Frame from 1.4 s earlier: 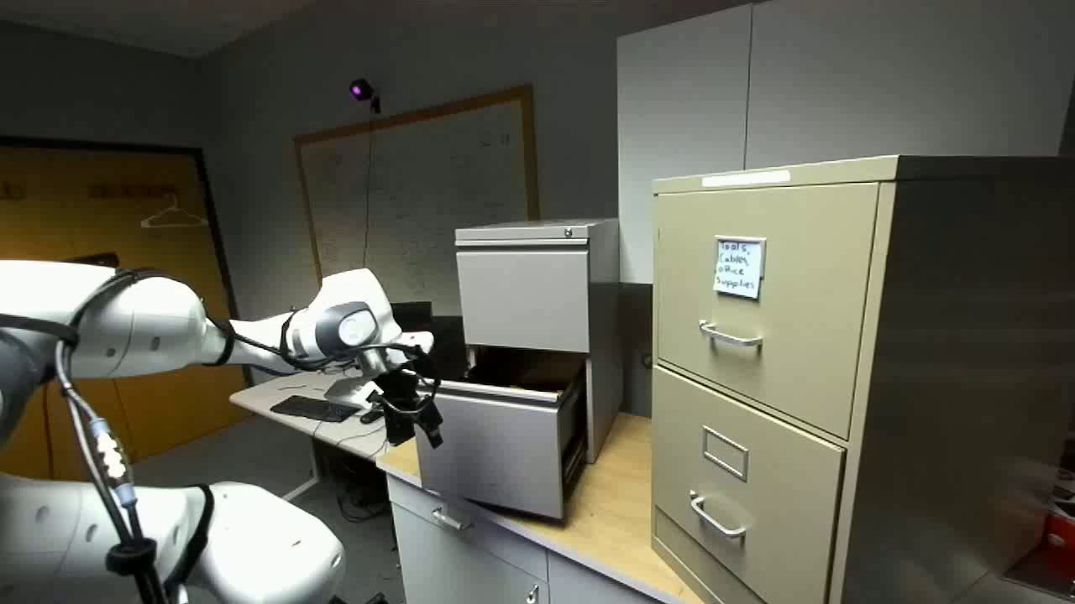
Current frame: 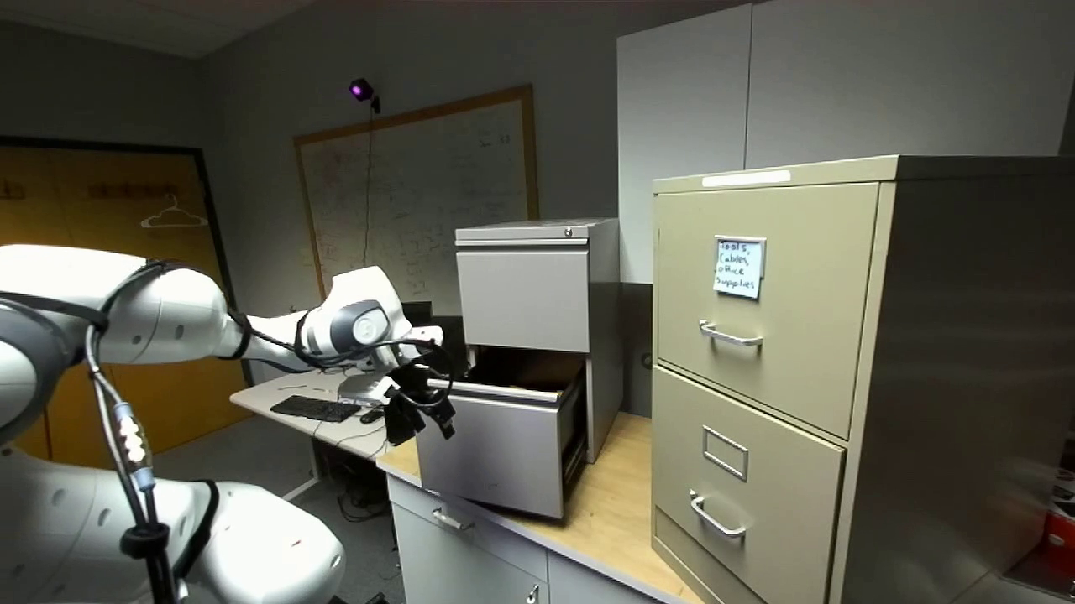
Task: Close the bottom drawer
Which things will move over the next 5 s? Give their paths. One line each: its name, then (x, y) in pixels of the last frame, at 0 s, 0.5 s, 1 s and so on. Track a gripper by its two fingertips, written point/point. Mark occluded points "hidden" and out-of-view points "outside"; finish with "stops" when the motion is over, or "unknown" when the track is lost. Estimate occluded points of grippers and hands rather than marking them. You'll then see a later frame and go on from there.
gray metal file drawer: (499, 435) (499, 435) (499, 435) (502, 432) (506, 426) (511, 420) (516, 414) stops
gripper: (450, 435)/(423, 429) (466, 423)/(449, 421) (471, 402)/(470, 402) (475, 398)/(474, 398) (482, 392)/(482, 392) (491, 384)/(491, 384) (509, 332)/(509, 332) (530, 323)/(530, 323) (527, 350)/(527, 350) (525, 375)/(524, 375) (532, 383)/(532, 383)

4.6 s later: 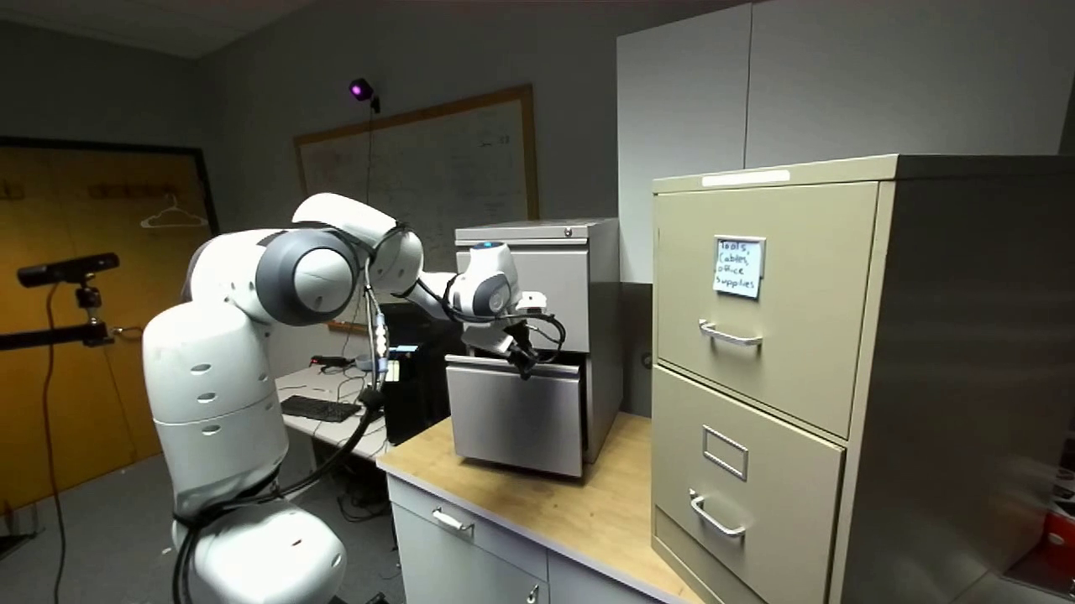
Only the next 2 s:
gripper: (527, 378)/(527, 378) (533, 383)/(533, 383) (538, 376)/(538, 376) (545, 361)/(545, 361) (546, 360)/(546, 360)

